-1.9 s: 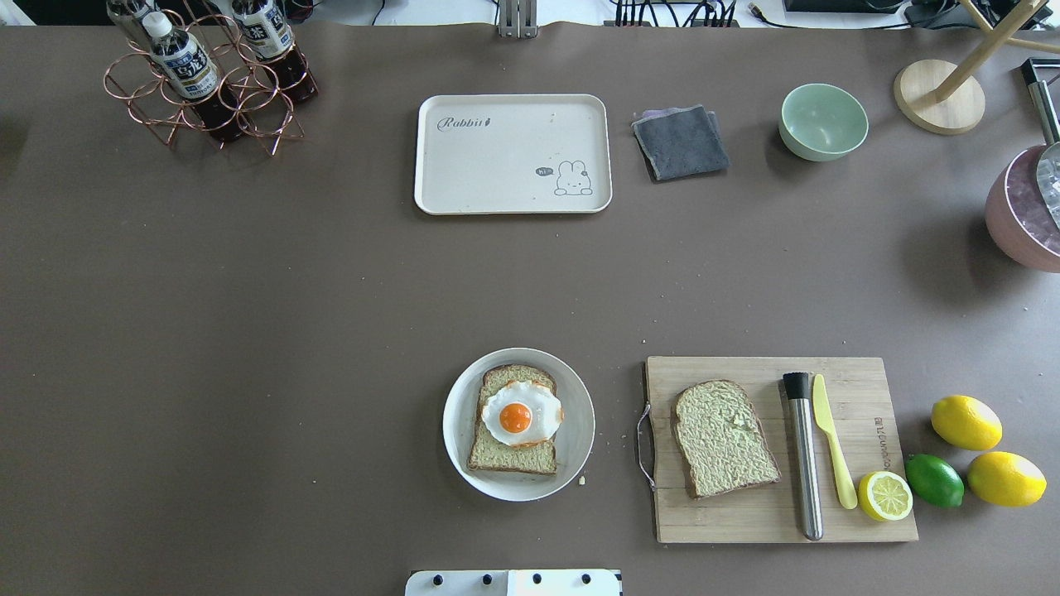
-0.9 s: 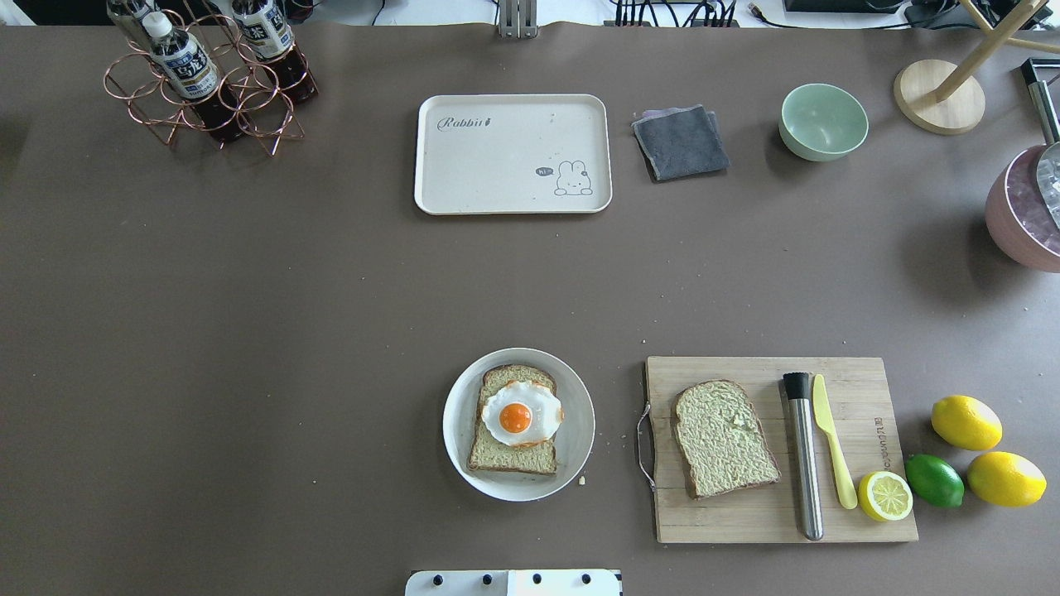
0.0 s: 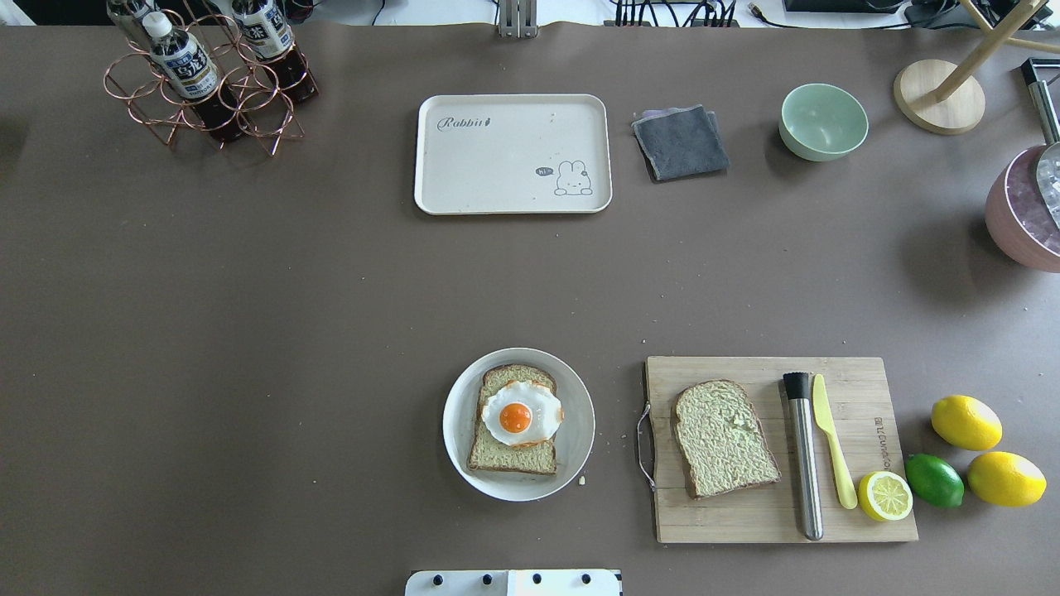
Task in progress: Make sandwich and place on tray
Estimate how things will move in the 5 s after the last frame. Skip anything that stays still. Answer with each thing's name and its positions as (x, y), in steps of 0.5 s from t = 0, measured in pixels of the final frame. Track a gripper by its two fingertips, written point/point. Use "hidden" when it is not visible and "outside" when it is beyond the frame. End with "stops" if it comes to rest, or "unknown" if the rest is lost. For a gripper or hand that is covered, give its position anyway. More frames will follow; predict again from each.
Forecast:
plain bread slice: (725, 439) (725, 439) (725, 439) (725, 439) (725, 439) (725, 439) (723, 438) (715, 436) (658, 421) (586, 414) (515, 428)
robot's right gripper: outside (1003, 256)/outside (873, 309)/(937, 308) (785, 380)/(847, 378) (737, 409)/(794, 405) (727, 430)/(773, 426) (727, 432)/(763, 427) (740, 425)/(744, 424) (697, 402)/(700, 402) (594, 416)/(597, 416) (550, 426)/(553, 427)

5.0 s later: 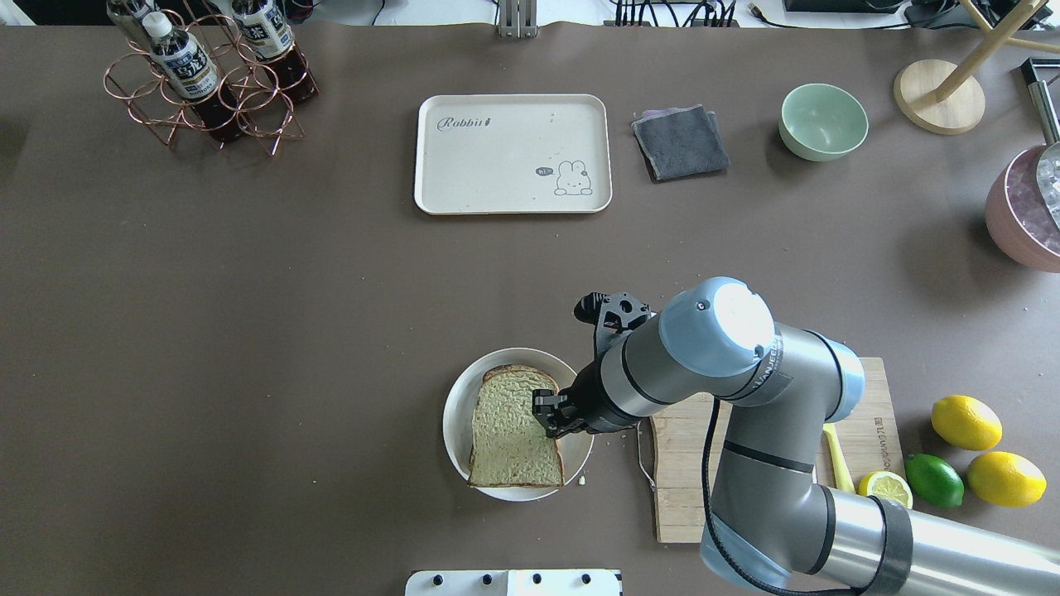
plain bread slice: (515, 429) (510, 424) (511, 423) (512, 422) (512, 422) (512, 422) (512, 422) (512, 422) (514, 423) (518, 426) (516, 364)
round white plate: (518, 424) (518, 424) (518, 424) (518, 424) (518, 424) (518, 424) (518, 424) (518, 424) (521, 426) (525, 428) (522, 364)
brown-crusted bread slice: (515, 422) (515, 422) (515, 422) (515, 422) (515, 422) (515, 422) (515, 422) (515, 422) (518, 423) (521, 426) (518, 365)
fried egg: hidden hidden hidden (522, 414) (522, 414) (522, 414) (522, 414) (522, 414) (524, 415) (528, 418) (525, 356)
robot's left gripper: outside outside outside outside outside/(26, 285) (205, 351)/(259, 346) (376, 406)/(429, 404) (419, 418)/(459, 418) (441, 424)/(467, 425) (453, 426)/(457, 426) (456, 382)/(458, 382)
robot's right gripper: (553, 428)/(555, 428) (546, 421)/(549, 421) (540, 422)/(557, 425) (529, 403)/(581, 414) (580, 340)/(640, 358) (682, 302)/(740, 312) (771, 304)/(825, 305) (809, 315)/(863, 314) (825, 321)/(879, 319) (832, 322)/(887, 321) (836, 323)/(891, 321)

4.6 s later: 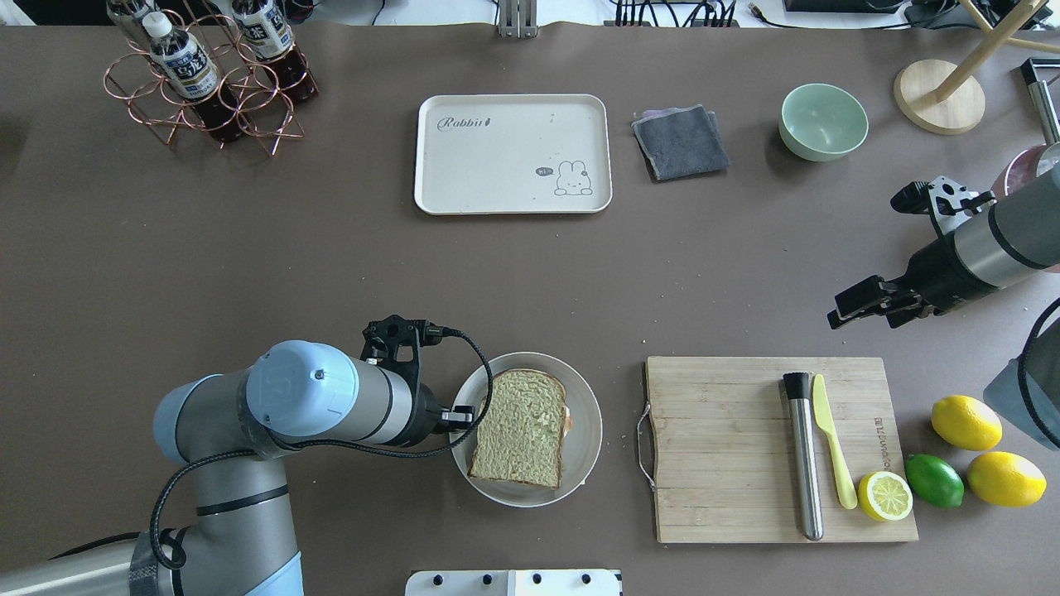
plain bread slice: (518, 429) (514, 336) (509, 216) (510, 170) (511, 133) stops
round white plate: (527, 429) (520, 336) (511, 218) (510, 173) (510, 136) stops
brown-crusted bread slice: (522, 429) (516, 338) (512, 218) (512, 173) (513, 136) stops
fried egg: (530, 421) (523, 328) (516, 210) hidden hidden hidden hidden hidden hidden hidden hidden
robot's left gripper: (456, 424)/(458, 424) (450, 348)/(452, 348) (440, 225)/(442, 224) (445, 158)/(446, 157) (449, 142)/(450, 141) (450, 148)/(454, 147) (424, 151)/(460, 139) (318, 166)/(374, 163) (79, 171)/(146, 189) outside outside
robot's right gripper: (833, 322)/(888, 320) (838, 323)/(893, 322) (842, 323)/(897, 322) (844, 325)/(899, 322) (847, 325)/(901, 320) (847, 322)/(900, 317) (851, 315)/(905, 311) (902, 296)/(956, 290) (1030, 293)/outside outside outside

